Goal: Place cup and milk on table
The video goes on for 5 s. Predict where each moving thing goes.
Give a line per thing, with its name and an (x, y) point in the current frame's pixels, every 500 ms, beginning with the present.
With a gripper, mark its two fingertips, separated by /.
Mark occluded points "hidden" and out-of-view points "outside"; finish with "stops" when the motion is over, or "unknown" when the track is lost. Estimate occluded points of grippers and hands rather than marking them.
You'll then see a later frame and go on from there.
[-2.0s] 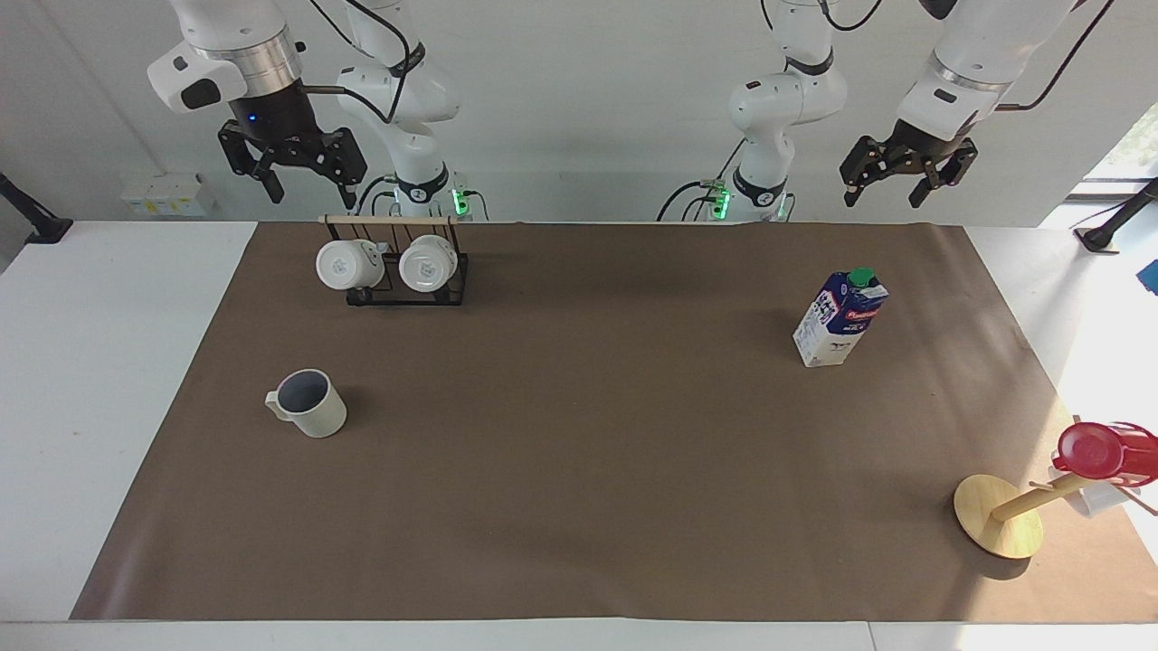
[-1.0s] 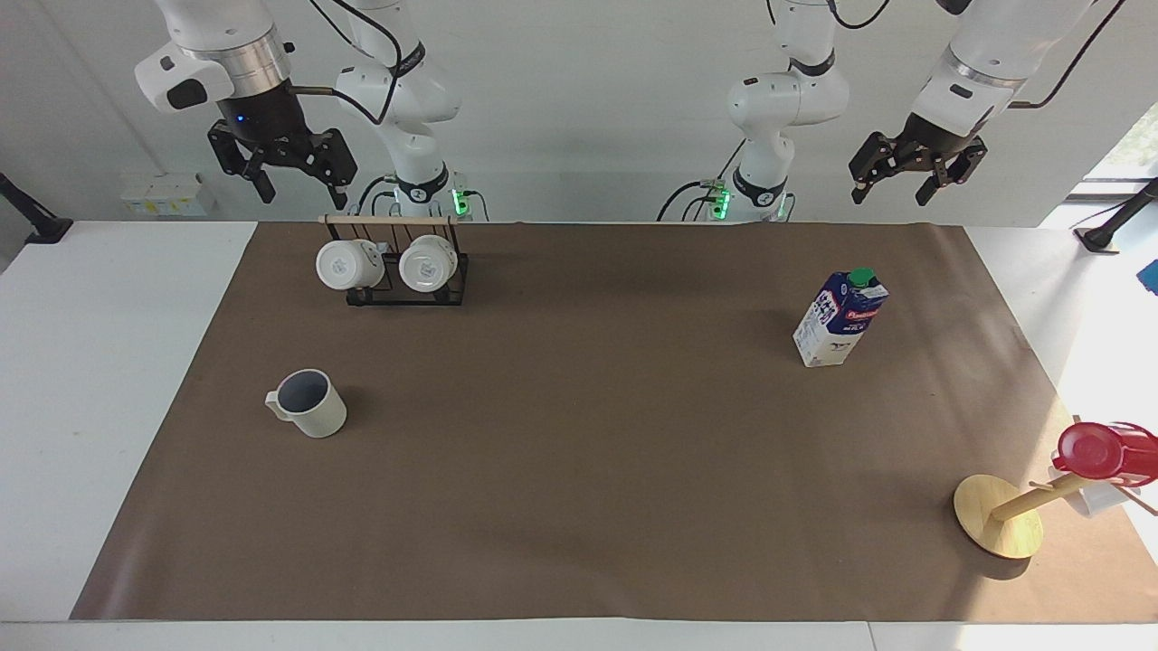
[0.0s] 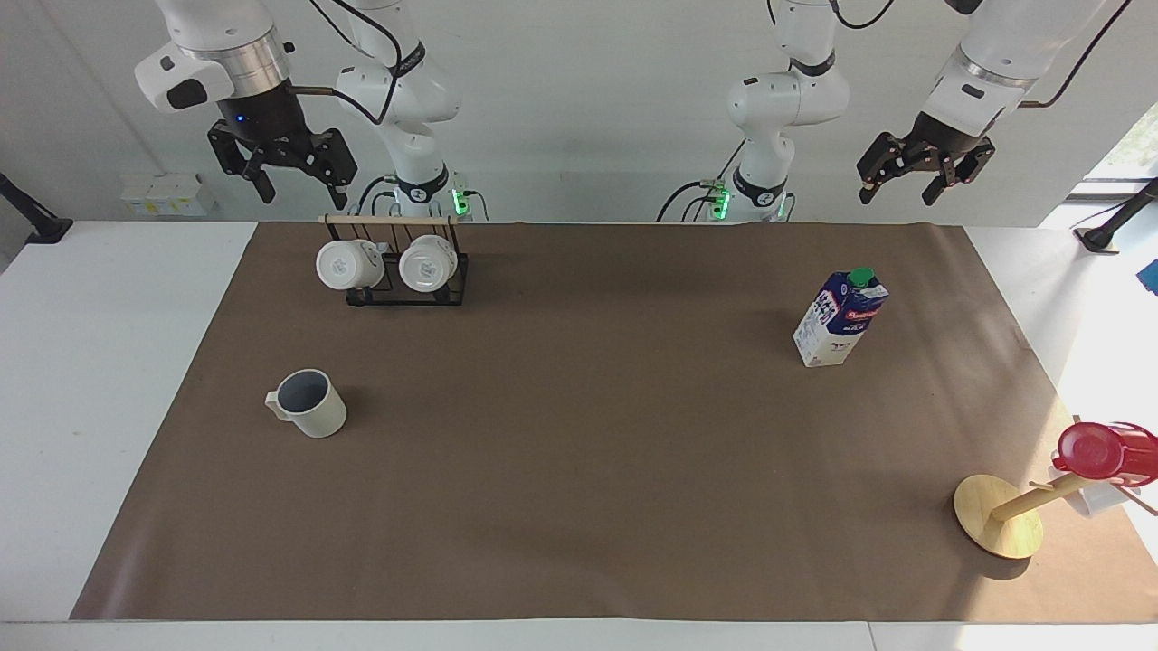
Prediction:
robot's right gripper: (272, 198)/(339, 205) (272, 198)/(339, 205) (272, 198)/(339, 205) (272, 198)/(339, 205) (272, 198)/(339, 205) (272, 198)/(339, 205) (272, 198)/(339, 205) (272, 198)/(339, 205) (272, 198)/(339, 205) (270, 212)/(337, 219) (282, 291)/(345, 298)

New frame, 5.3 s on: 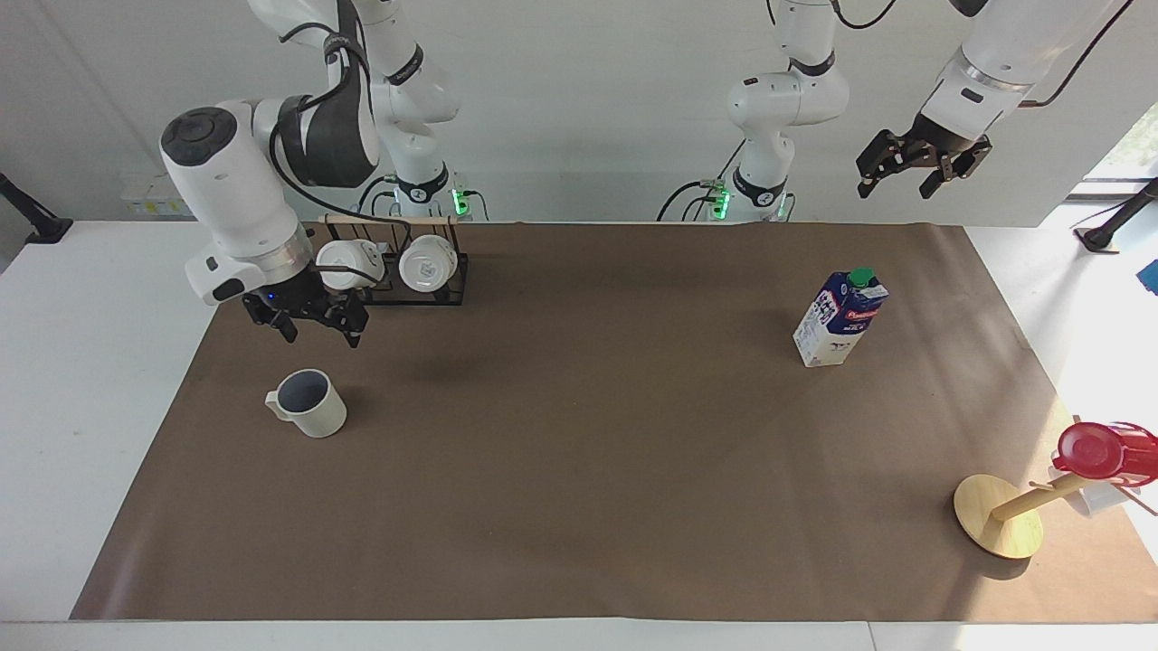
white mug with dark interior: (309, 403) (309, 403) (309, 403) (309, 403) (307, 403) (309, 393) (386, 372) (489, 349) (569, 344) (598, 344) (609, 347)
robot's left gripper: (866, 194)/(923, 193) (872, 195)/(929, 194) (875, 195)/(932, 194) (875, 195)/(931, 194) (875, 196)/(932, 195) (875, 196)/(932, 195) (875, 196)/(932, 195) (875, 196)/(932, 195) (875, 197)/(932, 196) (871, 211)/(927, 209) (870, 232)/(925, 230)
robot's right gripper: (294, 333)/(353, 338) (299, 368)/(354, 372) (312, 392)/(362, 396) (317, 401)/(352, 403) (332, 404)/(334, 404) (332, 388)/(335, 388) (413, 375)/(416, 375) (521, 344)/(523, 344) (590, 345)/(592, 346) (633, 350)/(636, 351) (633, 362)/(635, 362)

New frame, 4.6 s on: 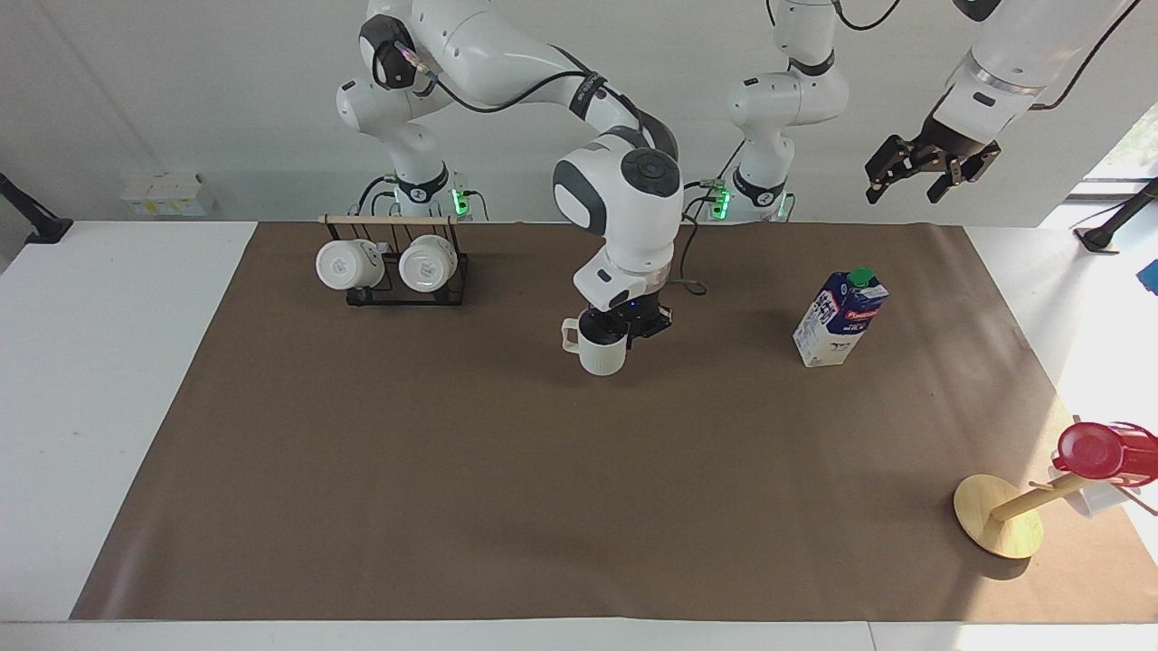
blue and white milk carton: (840, 318) (840, 318) (840, 318) (840, 318) (840, 318) (840, 318) (840, 318) (840, 318) (815, 316) (763, 327) (728, 341)
robot's left gripper: (871, 214)/(927, 212) (870, 233)/(925, 231) (858, 247)/(911, 245) (850, 267)/(902, 268) (838, 277)/(890, 279) (834, 284)/(886, 288) (831, 291)/(878, 294) (839, 295)/(865, 297) (823, 290)/(849, 291) (765, 301)/(791, 300) (706, 325)/(730, 323)
robot's right gripper: (634, 351)/(636, 351) (633, 363)/(636, 363) (630, 367)/(637, 368) (611, 357)/(657, 363) (523, 308)/(584, 320) (388, 270)/(450, 285) (289, 236)/(354, 251) (302, 206)/(366, 217) (299, 208)/(363, 219) stops

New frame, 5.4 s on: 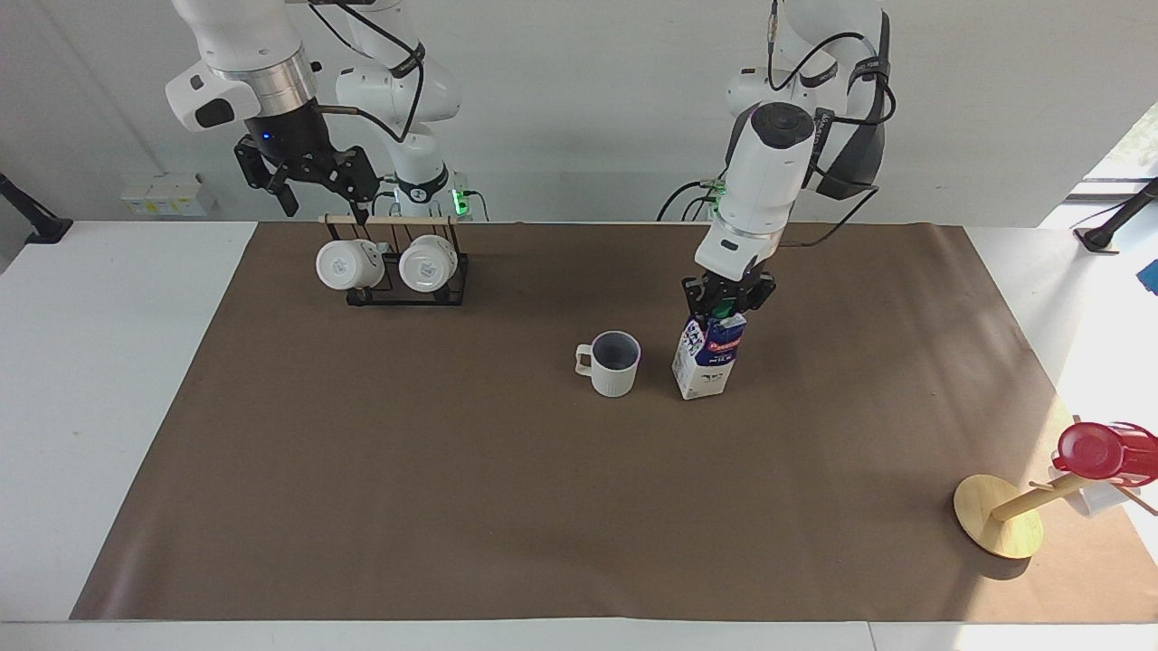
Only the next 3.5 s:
robot's left gripper: (703, 329)/(728, 327) (695, 332)/(720, 330) (687, 331)/(725, 328) (716, 292)/(772, 285) (796, 248)/(856, 244) (844, 209)/(907, 208) (854, 205)/(916, 203) (862, 205)/(921, 203)

